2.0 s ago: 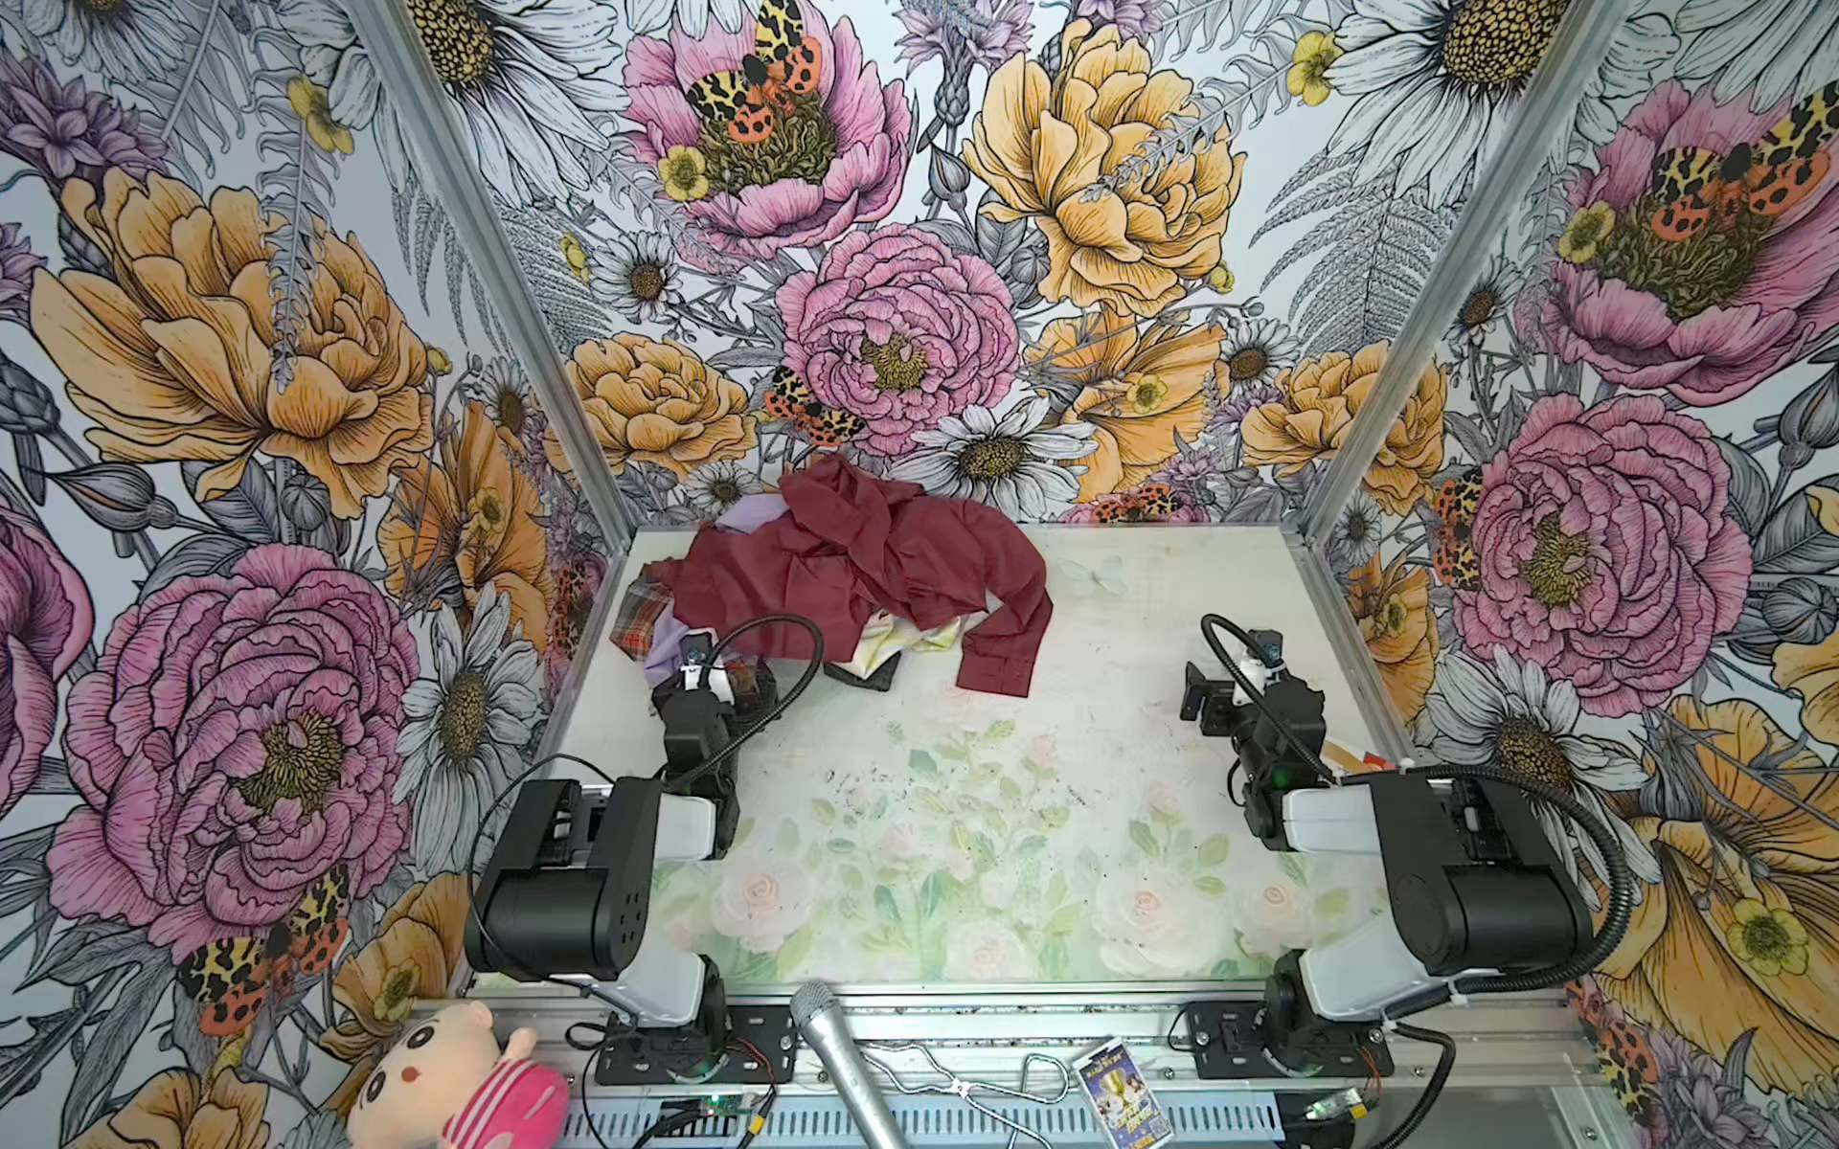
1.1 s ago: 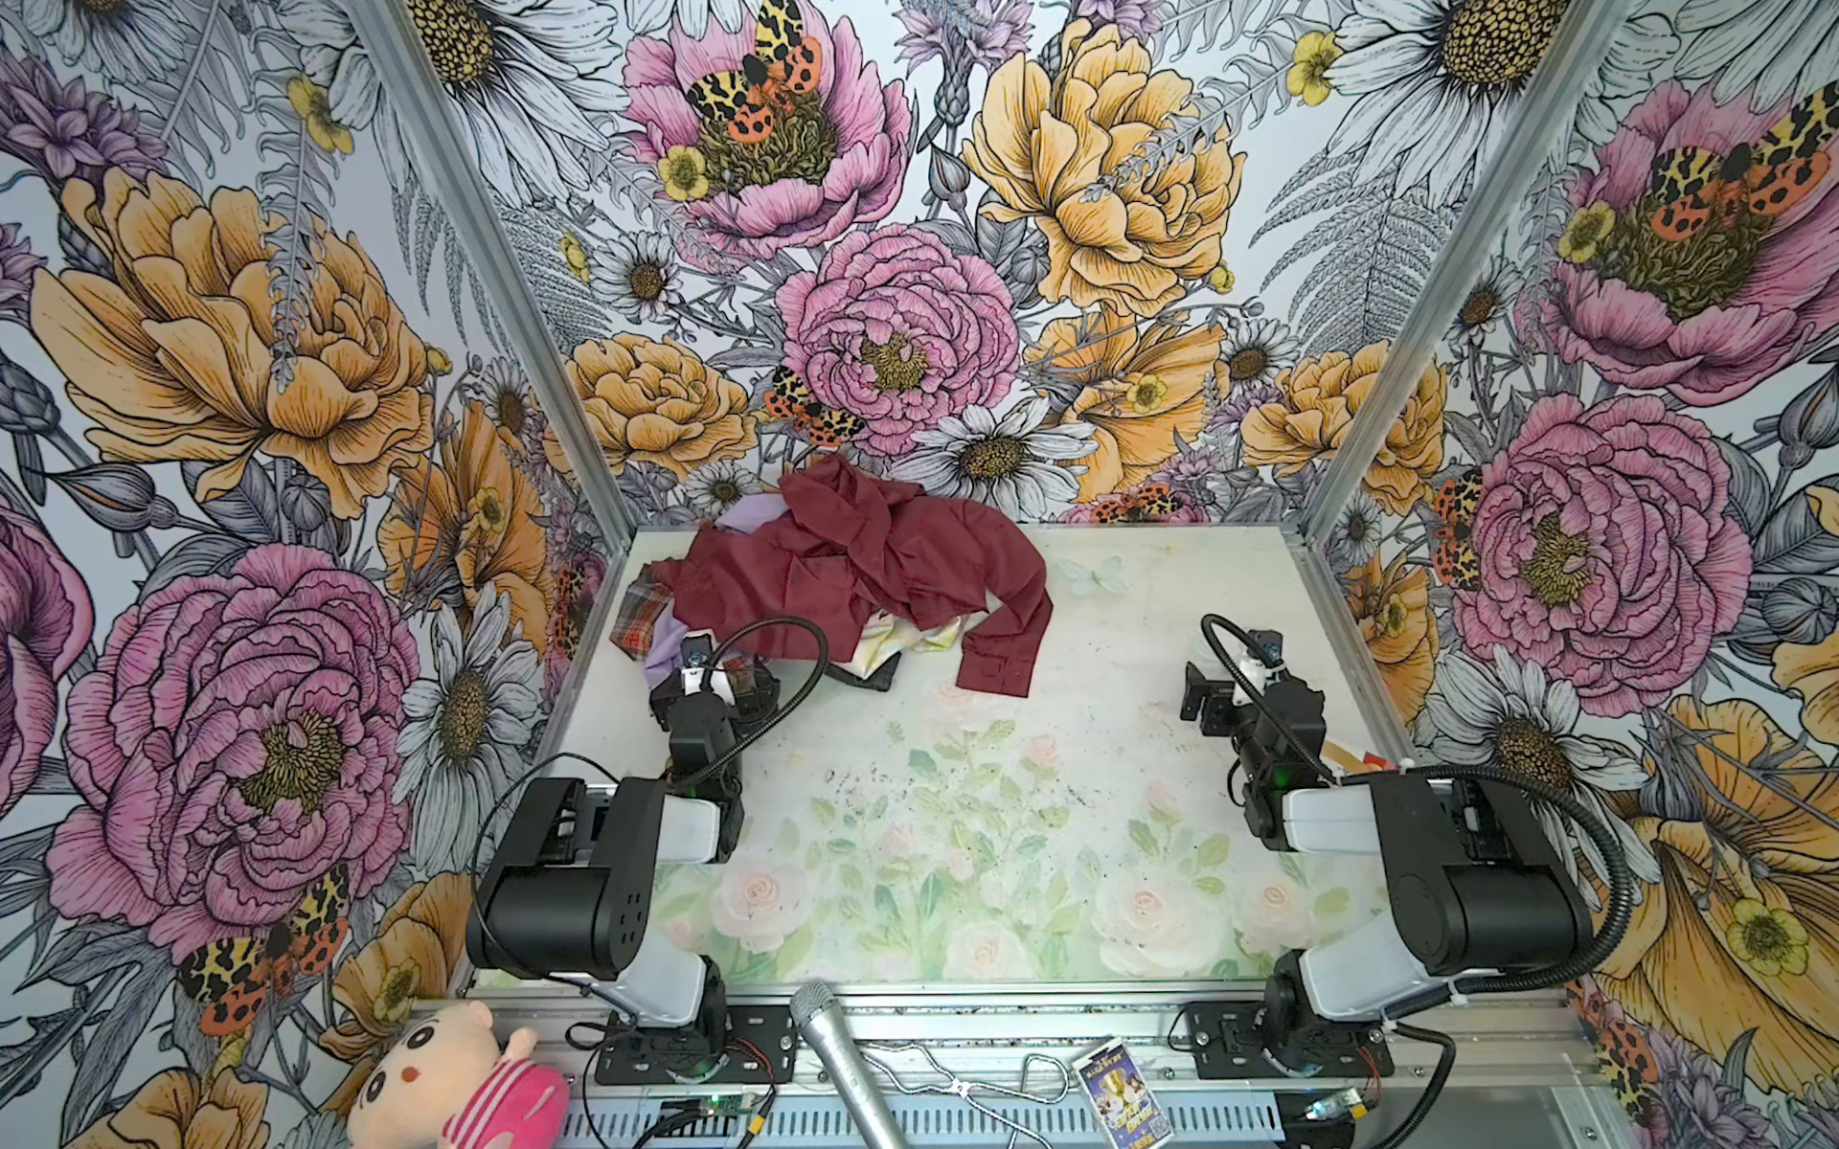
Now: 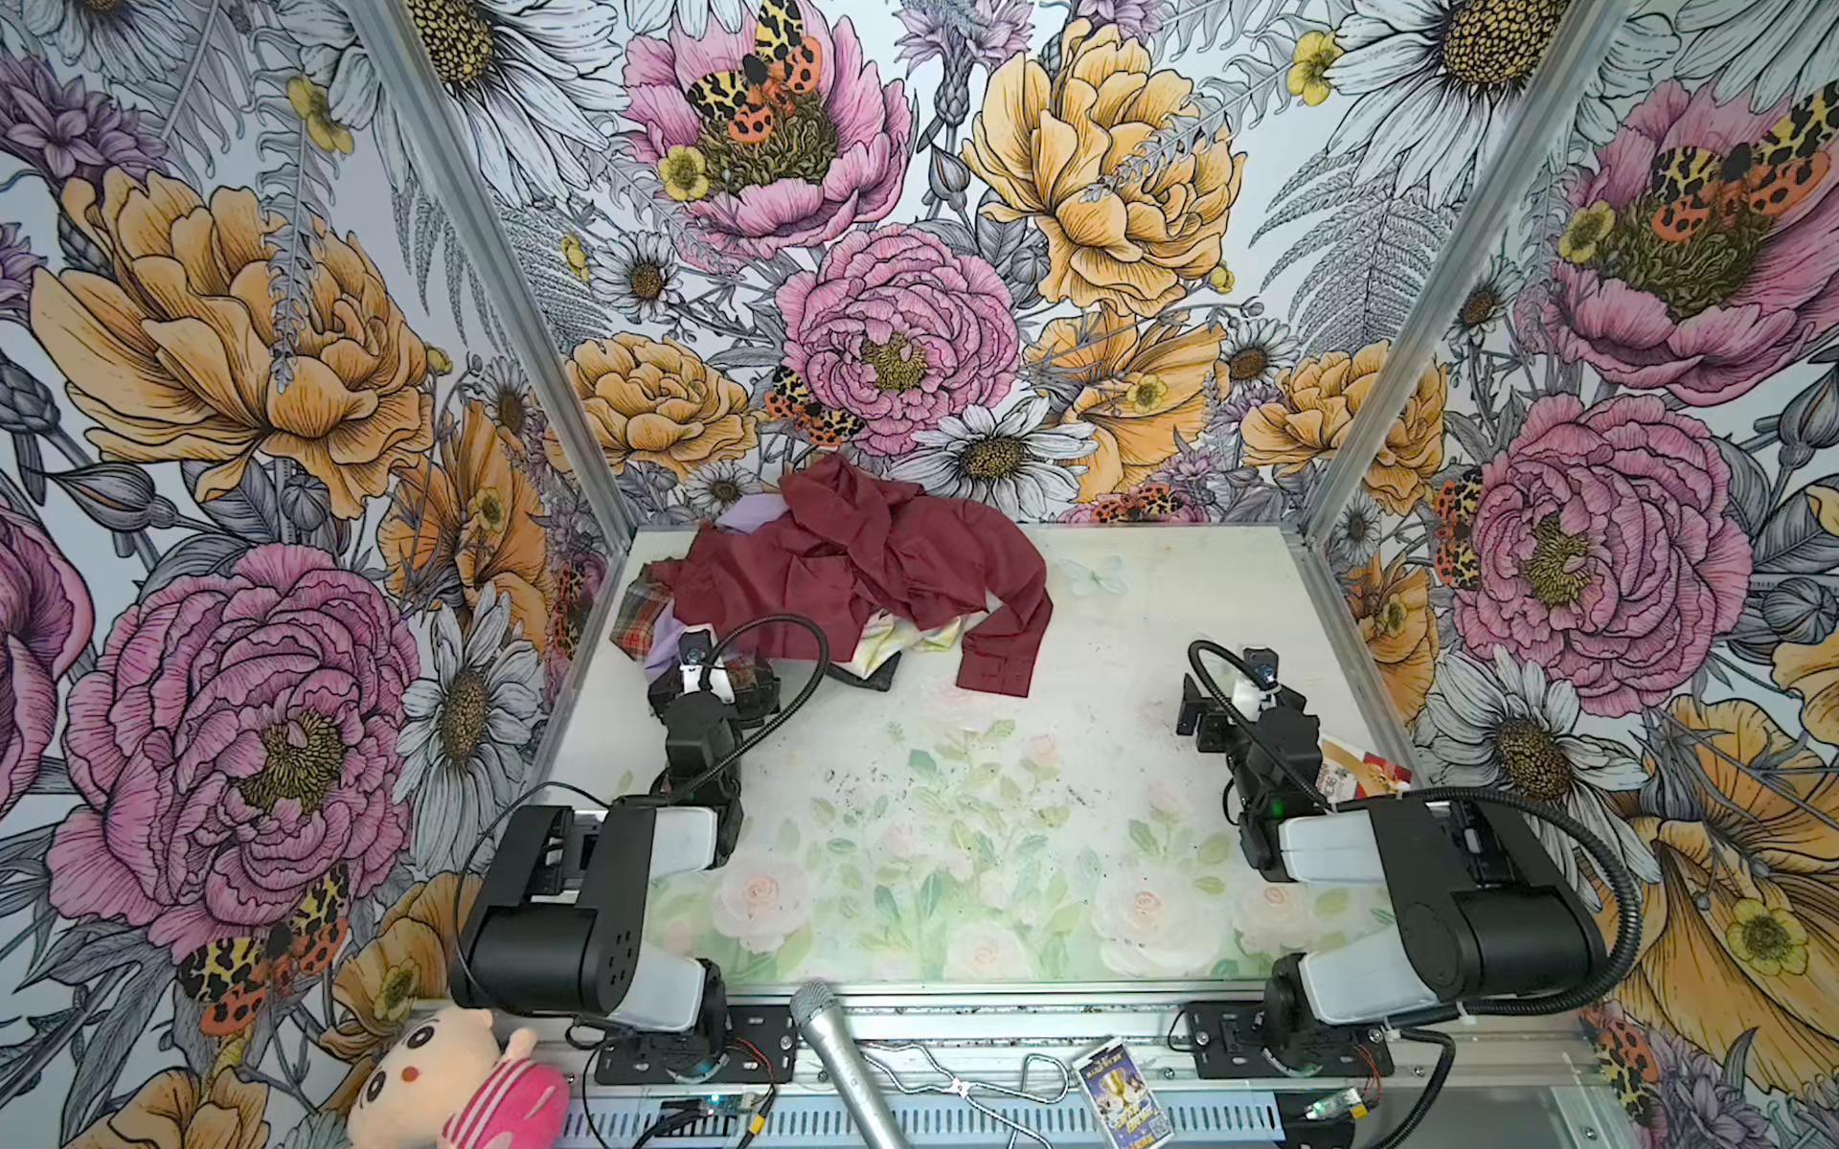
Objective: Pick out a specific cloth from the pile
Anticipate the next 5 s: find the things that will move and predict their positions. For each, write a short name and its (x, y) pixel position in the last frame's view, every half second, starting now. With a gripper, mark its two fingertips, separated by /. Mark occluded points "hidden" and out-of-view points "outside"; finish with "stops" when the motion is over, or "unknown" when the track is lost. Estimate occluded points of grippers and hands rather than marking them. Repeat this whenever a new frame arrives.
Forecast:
robot's left gripper: (684, 662)/(758, 651) (660, 632)/(739, 614) (605, 696)/(678, 651) (625, 719)/(668, 655) (663, 707)/(688, 656) (661, 696)/(682, 653) (651, 710)/(680, 662) (649, 696)/(680, 651) (664, 683)/(688, 649) (679, 658)/(680, 657) (650, 598)/(651, 597)
robot's right gripper: (1188, 677)/(1263, 680) (1234, 627)/(1321, 642) (1111, 598)/(1191, 599) (916, 713)/(977, 667) (911, 744)/(963, 689) (914, 755)/(965, 698) (908, 760)/(957, 703) (858, 748)/(904, 690) (838, 754)/(885, 698) (868, 765)/(919, 712) (884, 766)/(937, 714)

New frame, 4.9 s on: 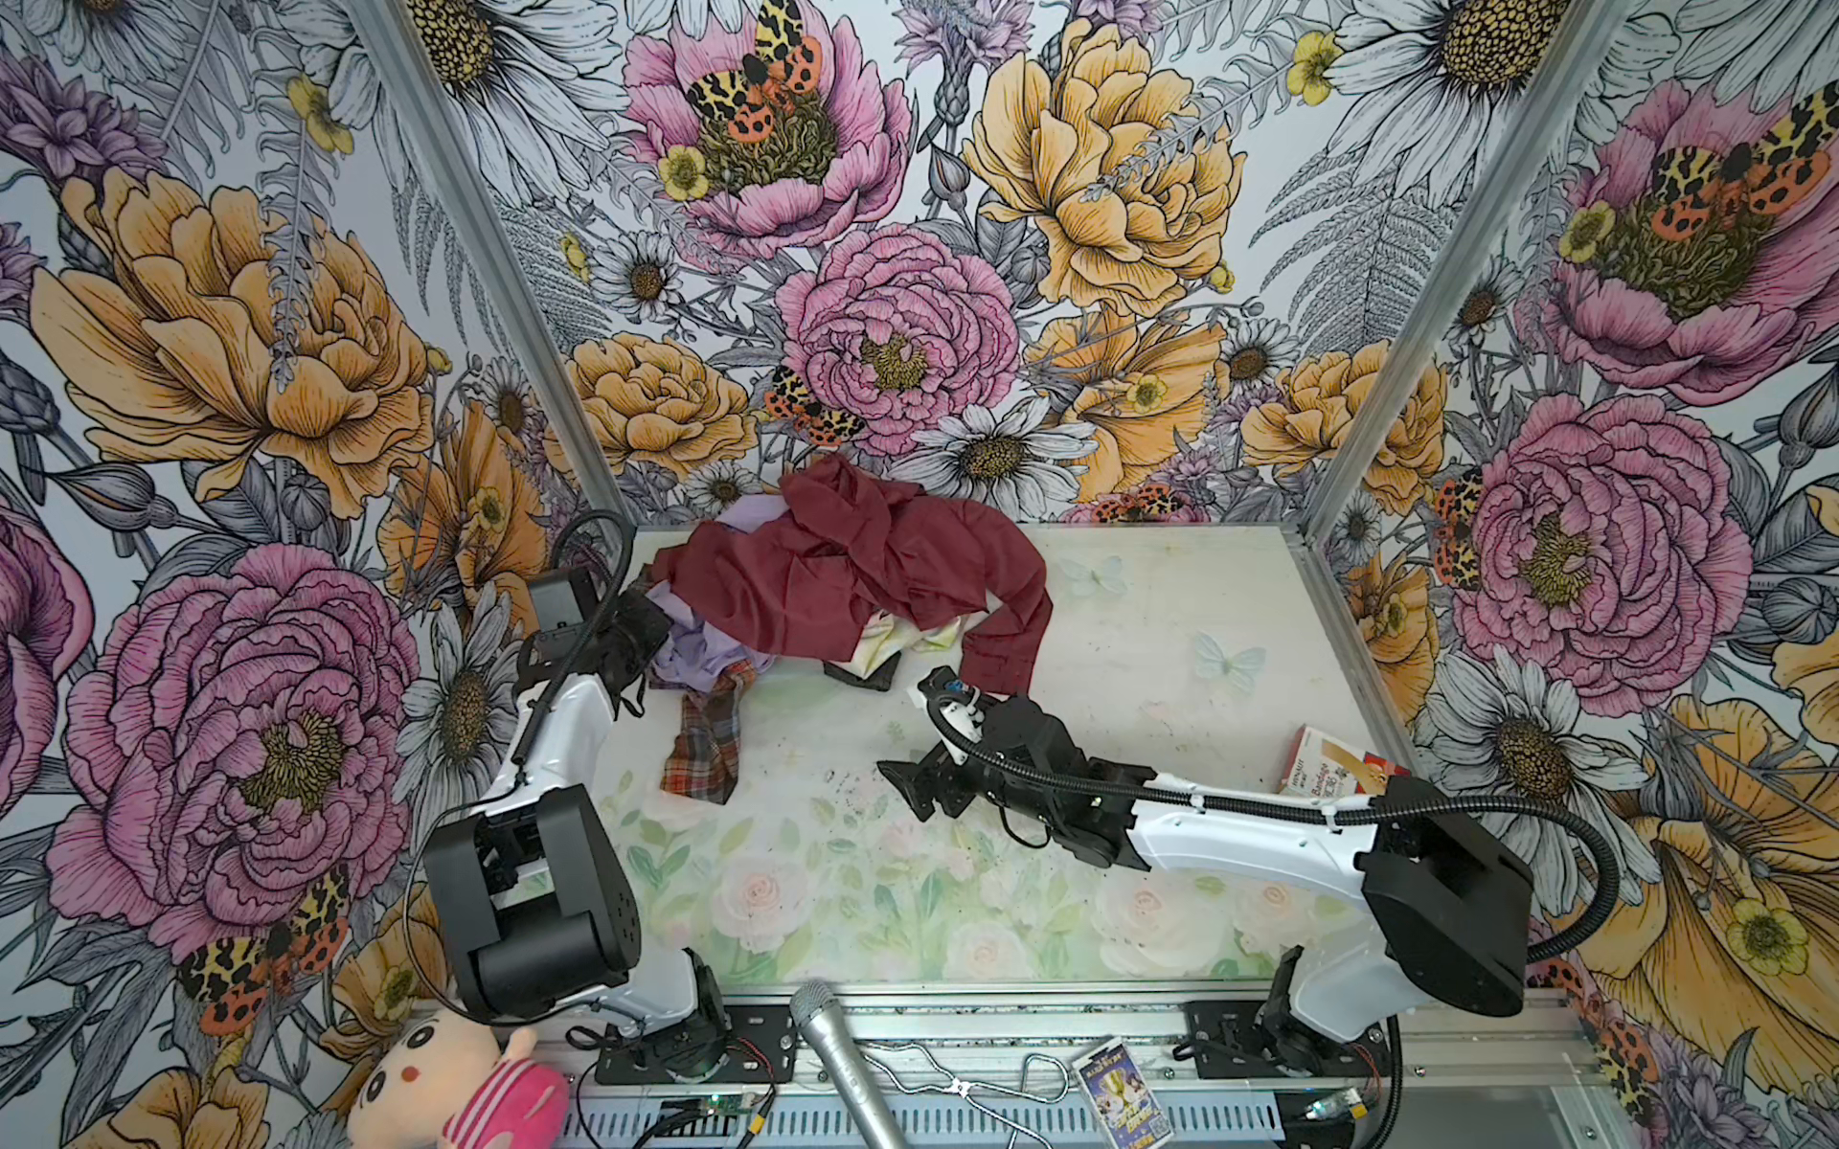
lavender shirt: (718, 597) (709, 583) (693, 562) (683, 566) (714, 551) (751, 540) (776, 547) (802, 550) (841, 530) (907, 486) (1059, 444)
maroon shirt: (862, 566) (872, 563) (887, 558) (902, 560) (918, 562) (930, 565) stops
plaid shirt: (690, 666) (690, 666) (690, 666) (690, 666) (690, 663) (691, 654) (696, 642) stops
pale yellow patterned cloth: (888, 623) (888, 623) (879, 621) (863, 614) (854, 608) (847, 604) stops
robot's left gripper: (659, 618)/(660, 617) (642, 521)/(643, 520) (613, 424)/(614, 423) (608, 352)/(608, 351) (648, 337)/(649, 335) (724, 294)/(725, 293) (788, 337)/(789, 336) (743, 392)/(744, 391) (765, 482)/(766, 481) (808, 523)/(851, 507) (846, 544)/(910, 546)
robot's right gripper: (881, 765)/(934, 714) (891, 762)/(944, 710) (885, 752)/(939, 699) (864, 707)/(922, 652) (820, 652)/(880, 599) (761, 595)/(827, 549) (758, 514)/(816, 498) (816, 472)/(820, 473) (893, 400)/(893, 403) (937, 359)/(936, 363) (1137, 307)/(1134, 312)

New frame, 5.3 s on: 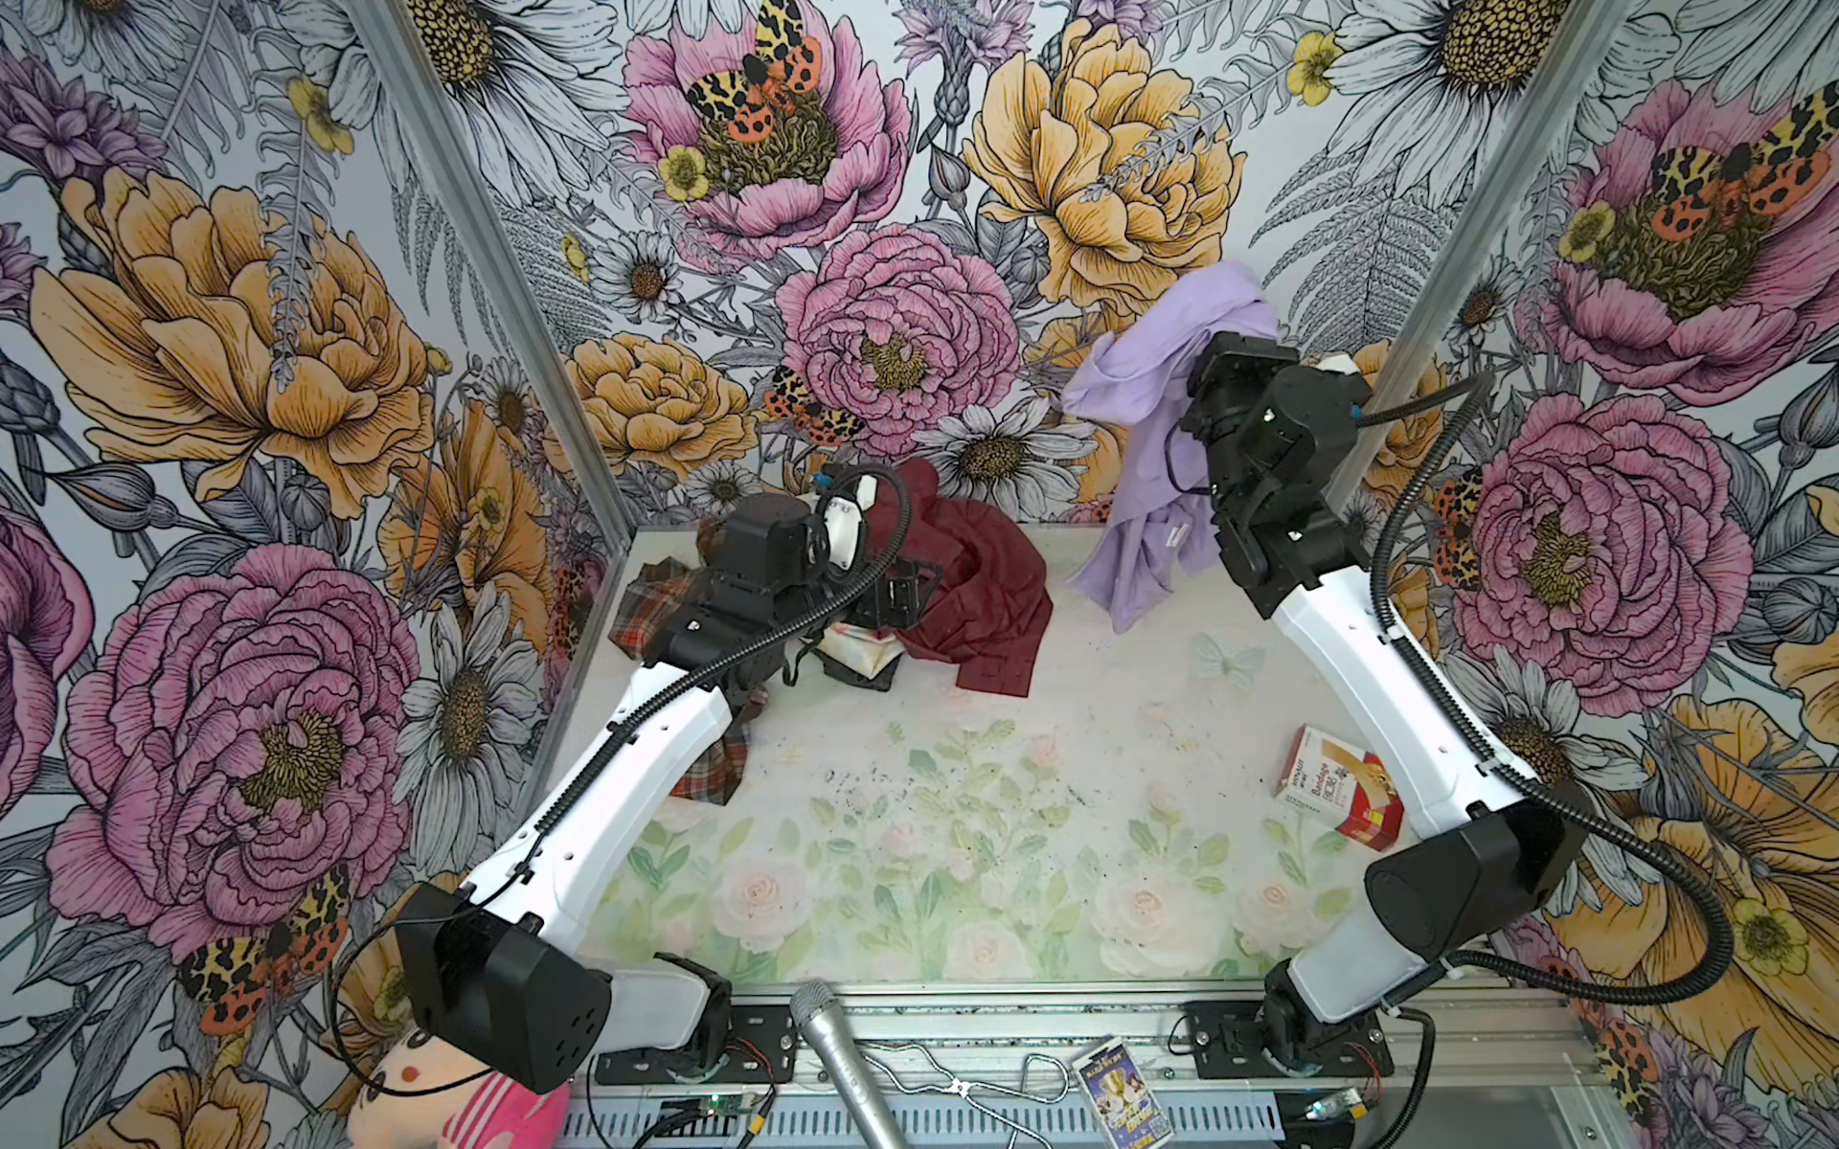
lavender shirt: (1167, 425) (1287, 460) (1272, 509) (1243, 581) (1228, 613) stops
robot's left gripper: (874, 560)/(941, 572) (900, 587)/(966, 605) (908, 605)/(973, 624) (902, 608)/(968, 627) (882, 601)/(950, 619) (880, 602)/(948, 618) (879, 602)/(947, 617) (851, 591)/(919, 597) (829, 582)/(897, 584) (826, 584)/(896, 586) (764, 580)/(843, 578)
robot's right gripper: (1229, 310)/(1226, 315) (1354, 341)/(1352, 346) (1330, 412)/(1329, 417) (1307, 537)/(1307, 541) (1290, 591)/(1291, 595) (1256, 591)/(1259, 594) (1219, 600)/(1222, 602) (1219, 597)/(1225, 601) (1216, 570)/(1238, 584) (1221, 508)/(1269, 540) (1222, 489)/(1295, 516)

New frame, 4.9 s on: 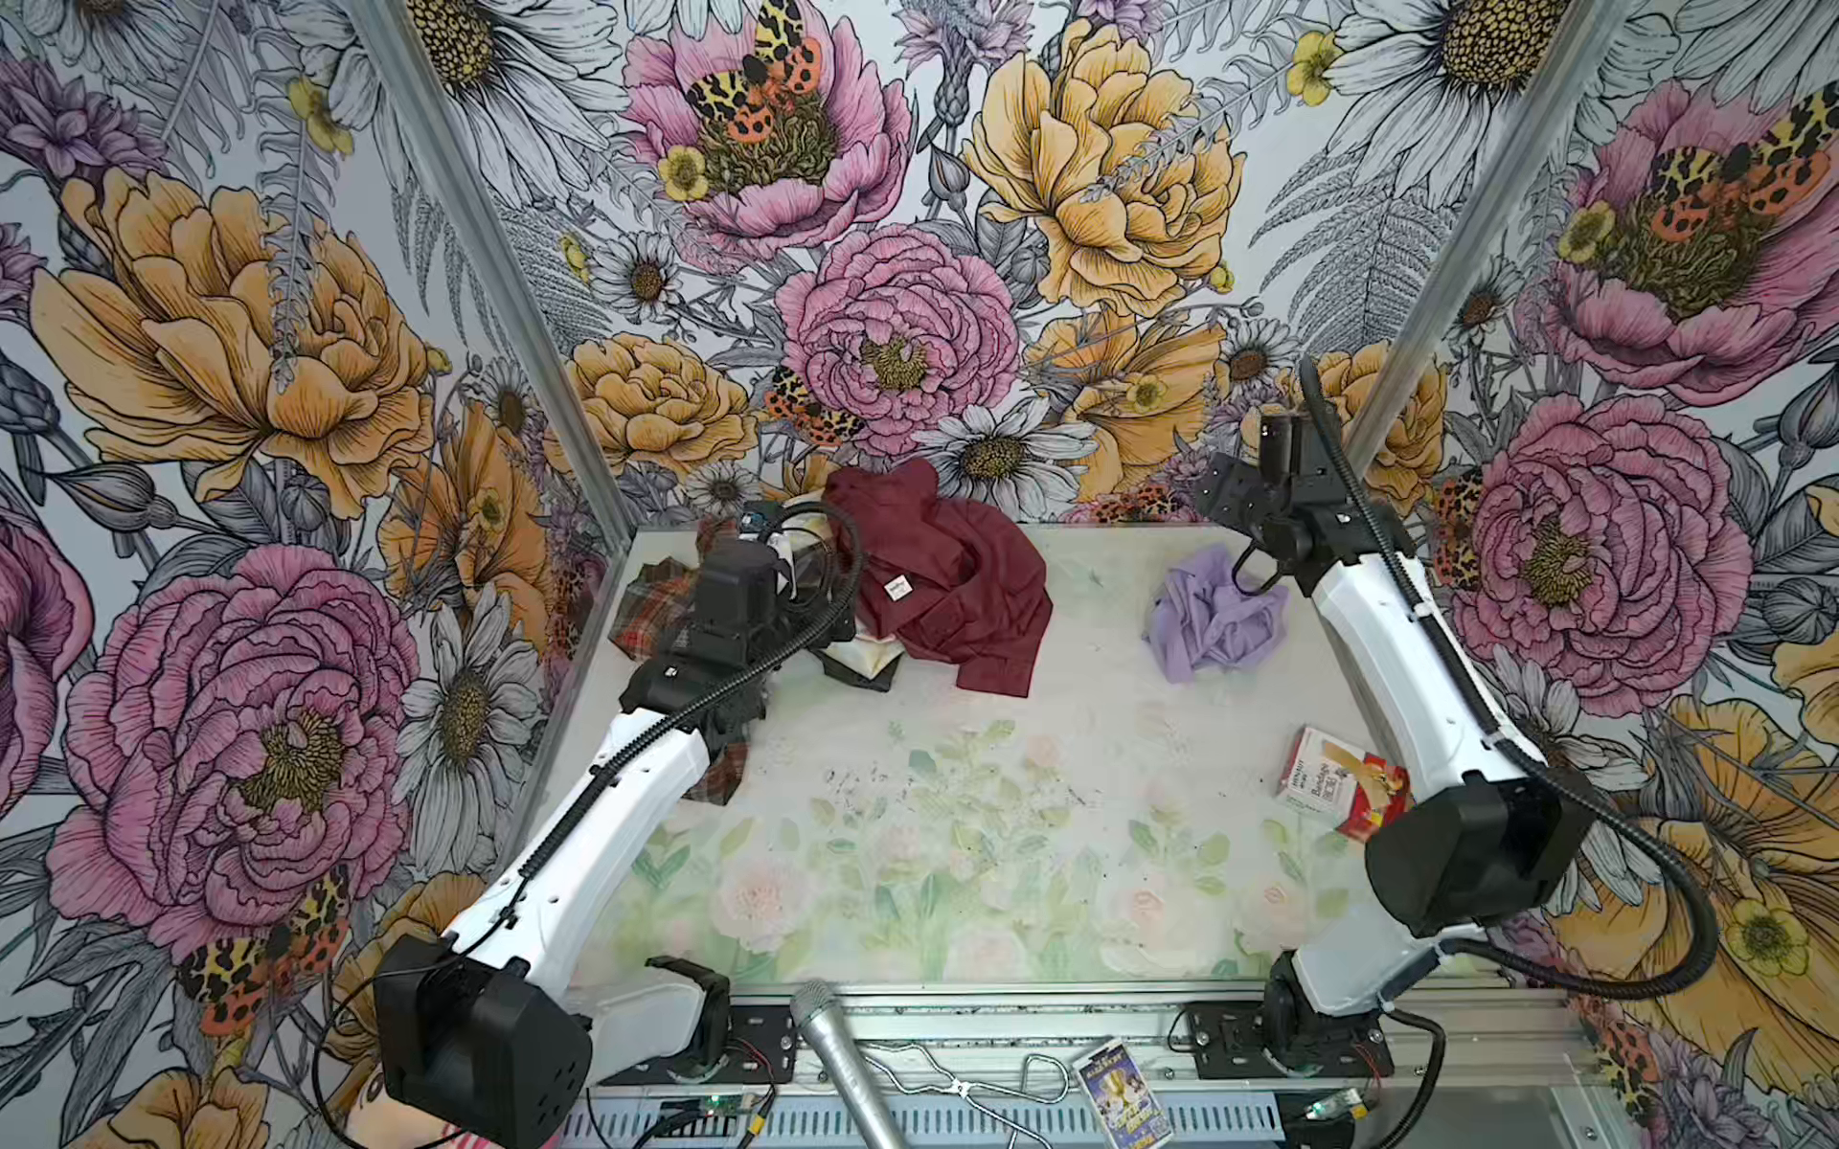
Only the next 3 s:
robot's left gripper: (772, 583)/(850, 582) (688, 587)/(768, 570) (659, 668)/(733, 645) (671, 666)/(743, 649) stops
robot's right gripper: (1216, 481)/(1287, 510) (1243, 552)/(1333, 571) (1222, 640)/(1305, 656) (1213, 684)/(1294, 697) (1214, 679)/(1292, 691) (1205, 653)/(1279, 662) (1199, 661)/(1272, 668)

